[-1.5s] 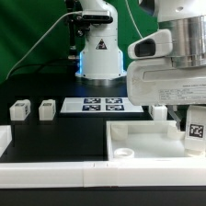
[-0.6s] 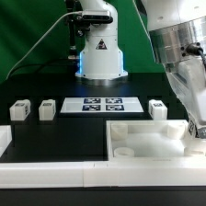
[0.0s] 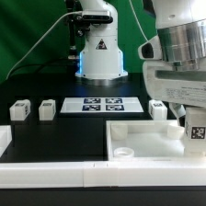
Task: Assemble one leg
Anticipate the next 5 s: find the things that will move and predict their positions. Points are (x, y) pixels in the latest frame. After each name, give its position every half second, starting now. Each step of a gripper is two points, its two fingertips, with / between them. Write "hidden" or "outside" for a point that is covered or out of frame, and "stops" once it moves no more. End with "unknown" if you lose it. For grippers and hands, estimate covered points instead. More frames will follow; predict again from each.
gripper: (189, 128)/outside (182, 133)/outside (185, 133)/outside (188, 132)/(204, 134) (198, 131)/(204, 137) (196, 128)/outside (181, 131)/outside (180, 133)/outside (189, 132)/outside (194, 132)/(203, 137) (195, 130)/outside

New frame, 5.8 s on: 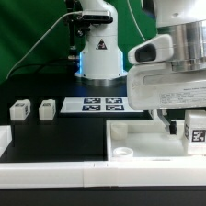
gripper: (178, 134)/outside (186, 135)/outside (187, 134)/(204, 137) (196, 134)/(201, 139) (195, 132)/outside (183, 134)/outside (181, 139)/outside (190, 138)/outside (186, 138)/outside (187, 134)/(202, 138) (192, 133)/(199, 138)

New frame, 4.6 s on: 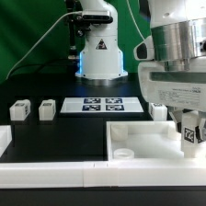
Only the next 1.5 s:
gripper: (187, 134)/(201, 138) (194, 133)/(198, 139) (196, 132)/(194, 139) (199, 128)/(197, 142)

